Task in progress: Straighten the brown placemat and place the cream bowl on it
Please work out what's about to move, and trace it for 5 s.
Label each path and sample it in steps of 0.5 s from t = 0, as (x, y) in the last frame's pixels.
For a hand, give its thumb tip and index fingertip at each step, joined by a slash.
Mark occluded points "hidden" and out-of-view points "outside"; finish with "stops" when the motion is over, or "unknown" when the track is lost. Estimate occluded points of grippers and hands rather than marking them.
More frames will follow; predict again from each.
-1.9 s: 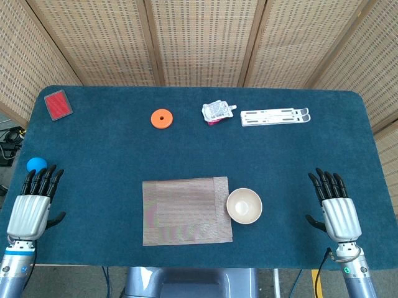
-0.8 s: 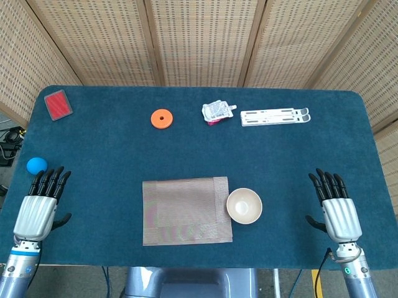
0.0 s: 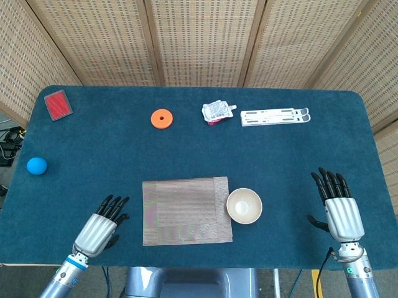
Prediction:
brown placemat: (187, 211) (187, 211) (187, 211) (187, 211) (187, 211) (187, 210) (186, 212) (184, 215) (182, 210) (178, 199) (177, 197)
left robot hand: (118, 235)/(129, 217) (132, 243)/(147, 221) (138, 243)/(153, 222) (143, 243)/(158, 222) (146, 243)/(159, 222) (148, 240)/(160, 222) (149, 238)/(158, 224) (147, 235)/(154, 226) (142, 219)/(147, 209) (144, 186)/(147, 176) (153, 157)/(154, 151)
right robot hand: (307, 215)/(312, 173) (308, 215)/(313, 173) (308, 215)/(313, 172) (308, 215)/(313, 172) (308, 215)/(313, 172) (308, 215)/(313, 172) (308, 215)/(313, 172) (308, 216)/(313, 173) (309, 215)/(314, 173) (312, 213)/(319, 169) (316, 210)/(324, 166)

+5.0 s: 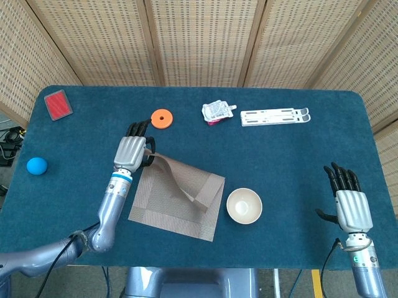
brown placemat: (177, 197) (180, 186) (180, 181) (182, 174) stops
cream bowl: (244, 206) (244, 206) (244, 206) (244, 206) (244, 206) (244, 206) (244, 206) (244, 206) (244, 206) (245, 205) (251, 196)
left robot hand: (153, 157)/(154, 151) (154, 139)/(155, 134) (154, 139)/(154, 124) (147, 148)/(147, 113) (117, 177)/(119, 137) (90, 201)/(95, 160) (83, 208)/(87, 165) stops
right robot hand: (316, 210)/(324, 166) (318, 208)/(326, 165) (317, 208)/(325, 166) (313, 211)/(319, 168) (306, 215)/(308, 173) (295, 222)/(294, 180) (274, 230)/(271, 197) (252, 232)/(249, 215) (244, 230)/(242, 217) (241, 226)/(240, 219) (246, 216)/(248, 211)

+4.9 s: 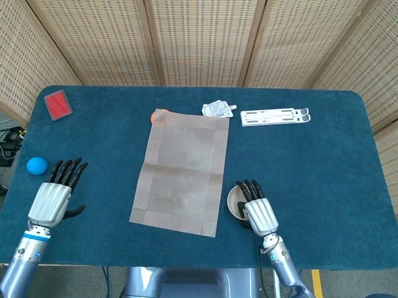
cream bowl: (245, 202) (276, 171) (303, 166) (310, 172) stops
left robot hand: (85, 206)/(87, 163) (84, 204)/(86, 161) (85, 205)/(86, 162) (85, 204)/(86, 162) (84, 204)/(84, 161) (83, 204)/(82, 160) (81, 202)/(79, 159) (78, 201)/(76, 157) (76, 200)/(75, 156) stops
right robot hand: (241, 222)/(243, 217) (267, 189)/(271, 186) (292, 183)/(297, 177) (294, 186)/(297, 170) (288, 193)/(292, 164) (252, 213)/(250, 178) (227, 230)/(222, 193) (214, 240)/(211, 201) (213, 241)/(213, 200) (211, 242)/(213, 202) (209, 239)/(211, 198)

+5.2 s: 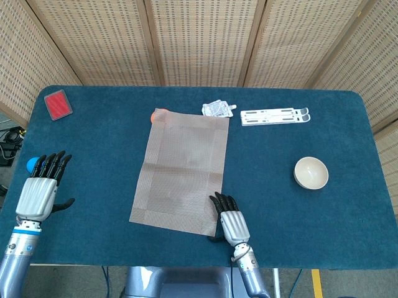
brown placemat: (182, 172) (182, 169) (182, 169) (183, 168) (185, 169) (202, 175) (225, 177) (236, 178) stops
left robot hand: (74, 199)/(72, 155) (75, 199)/(71, 155) (75, 199)/(71, 155) (75, 199)/(71, 155) (75, 199)/(71, 155) (76, 200)/(72, 156) (78, 201)/(77, 158) (88, 200)/(91, 158) (109, 189)/(117, 152) (136, 174)/(146, 151) (153, 168)/(163, 151)
right robot hand: (208, 237)/(210, 197) (211, 229)/(212, 189) (213, 228)/(213, 214) (215, 226)/(216, 218) (223, 223)/(225, 217) (256, 209)/(259, 205) (291, 184)/(298, 176) (314, 178)/(330, 145) (323, 185)/(344, 151) (327, 184)/(351, 149) (332, 183)/(357, 147)

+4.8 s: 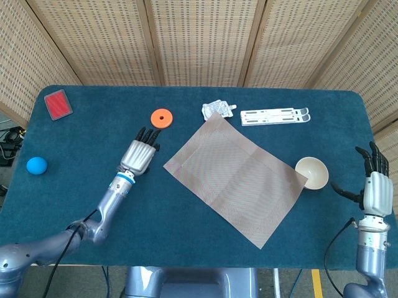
brown placemat: (236, 178) (236, 178) (236, 178) (235, 178) (232, 181) (223, 189) (207, 197) (200, 205) (196, 208) stops
left robot hand: (149, 169)/(159, 149) (160, 168)/(169, 153) (170, 167)/(178, 158) (171, 167)/(177, 161) (165, 176)/(170, 170) (154, 197)/(159, 191) (140, 221)/(146, 214) (135, 238)/(141, 232) (132, 244)/(139, 235) (128, 247)/(144, 226) (125, 229)/(138, 198)
right robot hand: (331, 183)/(356, 148) (333, 182)/(358, 147) (334, 181)/(359, 146) (332, 182)/(356, 147) (330, 183)/(355, 148) (329, 185)/(353, 149) (325, 188)/(347, 151) (319, 192)/(338, 155) (315, 194)/(333, 157) (313, 197)/(328, 158) (313, 201)/(324, 164)

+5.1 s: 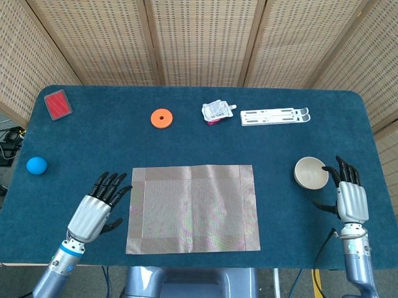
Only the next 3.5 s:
cream bowl: (311, 173) (311, 173) (311, 173) (310, 169) (299, 170) (261, 183) (221, 199) (210, 206)
left robot hand: (123, 220)/(132, 187) (117, 212)/(124, 178) (116, 210)/(123, 176) (115, 209)/(122, 175) (114, 208)/(120, 174) (111, 207)/(117, 173) (107, 206)/(111, 170) (105, 204)/(109, 169)
right robot hand: (313, 202)/(322, 168) (315, 199)/(321, 172) (313, 195)/(317, 178) (310, 189)/(312, 181) (296, 188)/(300, 180) (261, 202)/(263, 195) (224, 219)/(225, 212) (221, 222)/(220, 214)

